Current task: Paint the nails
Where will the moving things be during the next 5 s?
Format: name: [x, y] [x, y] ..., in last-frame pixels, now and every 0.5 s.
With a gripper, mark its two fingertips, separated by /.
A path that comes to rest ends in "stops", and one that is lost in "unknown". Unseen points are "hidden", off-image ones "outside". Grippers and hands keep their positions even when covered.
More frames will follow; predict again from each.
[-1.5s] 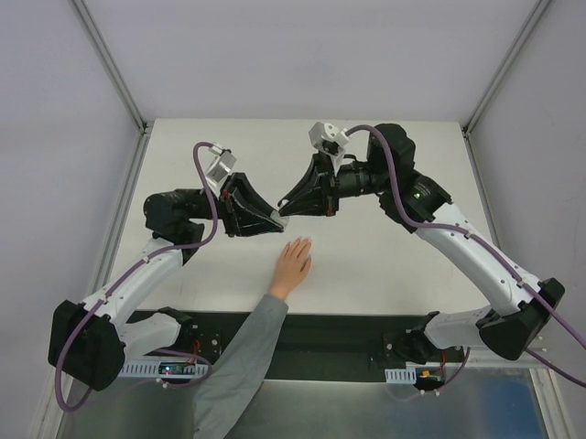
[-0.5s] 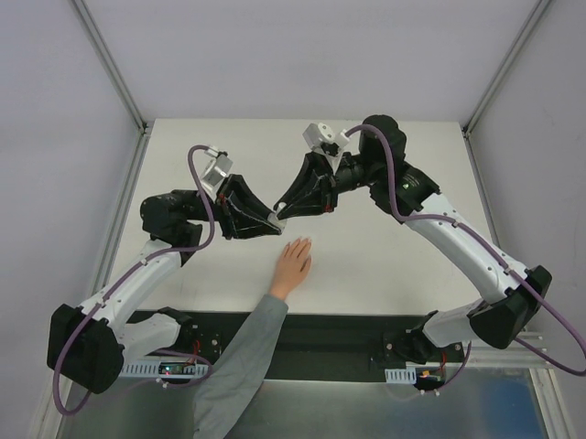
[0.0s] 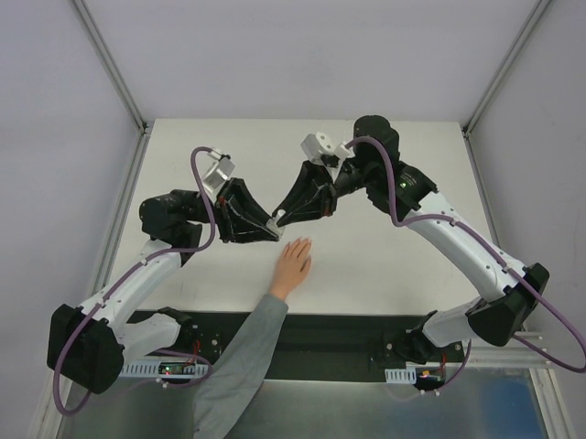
nail polish bottle with white cap: [277, 224] [273, 215] [269, 205] hidden [264, 198] [270, 217] [267, 226] [267, 224] [269, 217] [265, 198] hidden
robot's left gripper: [281, 226]/[278, 233] [280, 218]/[279, 226] [276, 201]/[278, 207] [272, 198]/[275, 204] [270, 198]/[272, 204] [276, 222]/[275, 229] [273, 229]/[272, 237] [274, 227]/[272, 235] [275, 227]/[273, 234] [268, 190]/[271, 197] [264, 186]/[268, 192]
robot's right gripper: [275, 221]/[273, 218] [267, 215]/[266, 211] [264, 197]/[266, 194] [266, 191]/[271, 190] [257, 204]/[289, 177] [283, 220]/[282, 189] [270, 222]/[263, 203] [268, 222]/[261, 209] [265, 222]/[262, 217] [259, 188]/[263, 184] [253, 189]/[278, 180]

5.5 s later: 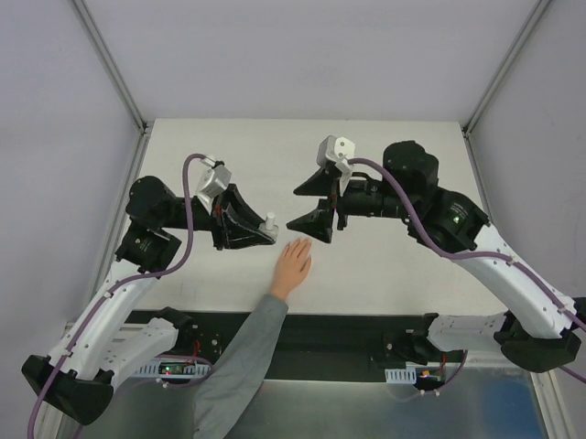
nail polish bottle with white cap: [269, 227] [264, 238] [264, 238] [267, 222] hidden [265, 211] [265, 225] hidden hidden hidden [264, 239]
robot's left gripper: [275, 230]/[273, 238] [271, 241]/[268, 249] [271, 241]/[268, 249] [273, 228]/[272, 236] [269, 188]/[272, 194] [270, 208]/[272, 215] [273, 232]/[271, 240] [274, 228]/[272, 236] [271, 191]/[274, 197] [272, 203]/[275, 210] [272, 242]/[270, 249]
robot's right gripper: [286, 224]/[293, 193] [272, 236]/[265, 217] [266, 237]/[257, 221] [261, 224]/[260, 221] [259, 182]/[264, 180] [262, 211]/[288, 180] [266, 229]/[262, 203] [261, 221]/[260, 219] [263, 185]/[267, 183] [246, 209]/[271, 182] [272, 237]/[267, 209]

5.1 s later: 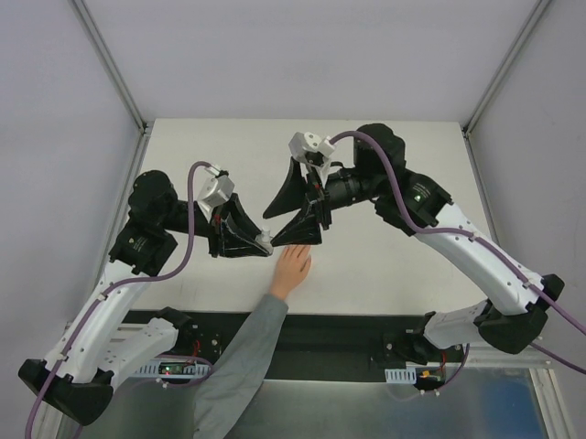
nail polish bottle with white cap: [264, 239] [263, 241] hidden hidden [264, 218] [261, 245] [261, 246] [265, 233] [266, 214] hidden [267, 230]
robot's left gripper: [271, 242]/[269, 250] [270, 243]/[267, 251] [267, 197]/[270, 203] [263, 176]/[268, 182] [272, 219]/[272, 227] [268, 250]/[265, 258] [268, 247]/[265, 256] [273, 239]/[270, 248] [268, 207]/[270, 214] [268, 204]/[271, 211] [273, 236]/[271, 244]
robot's right gripper: [271, 241]/[264, 215] [260, 235]/[258, 230] [261, 191]/[262, 189] [257, 168]/[264, 166] [274, 215]/[285, 178] [268, 244]/[259, 222] [263, 243]/[255, 228] [260, 232]/[258, 227] [257, 198]/[261, 195] [251, 200]/[275, 183] [283, 249]/[276, 209]

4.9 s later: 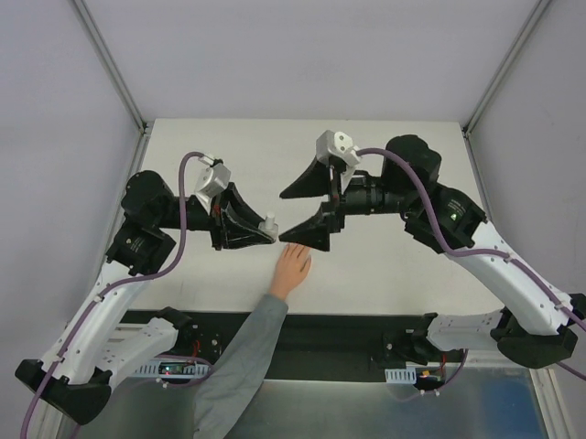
nail polish bottle with white cap: [269, 227] [260, 246] [261, 243] [262, 228] [262, 209] hidden [266, 236] [264, 224] [262, 213] [260, 201] [283, 197]
robot's left gripper: [274, 229]/[273, 236] [266, 248]/[263, 257] [269, 245]/[265, 254] [270, 240]/[267, 248] [263, 194]/[267, 201] [255, 191]/[260, 197] [272, 237]/[271, 245] [269, 249]/[266, 258] [272, 233]/[271, 241] [266, 196]/[269, 203] [250, 184]/[267, 208]
robot's right gripper: [279, 235]/[281, 196] [270, 248]/[258, 221] [266, 243]/[258, 229] [260, 232]/[259, 231] [260, 189]/[261, 187] [240, 215]/[268, 192] [278, 241]/[283, 201] [261, 252]/[256, 232] [258, 234]/[258, 231] [261, 195]/[264, 192] [277, 191]/[280, 188]

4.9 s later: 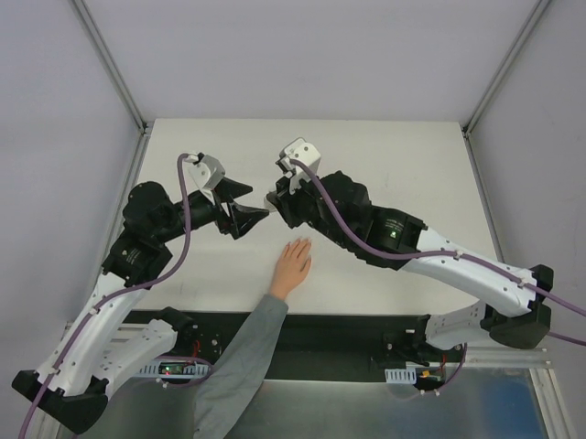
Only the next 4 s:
nail polish bottle with white cap: [271, 200] [319, 189] hidden hidden hidden hidden hidden hidden [368, 194]
robot's left gripper: [253, 186]/[268, 208] [239, 181]/[261, 202] [247, 182]/[274, 202] [247, 186]/[273, 206] [243, 185]/[270, 204] stops
robot's right gripper: [270, 193]/[274, 190] [344, 186]/[348, 186] [386, 182]/[389, 183] [377, 180]/[380, 181] [373, 186]/[375, 187] [370, 187]/[374, 187] [367, 187]/[376, 188] [360, 184]/[379, 186] [368, 208]/[396, 208]

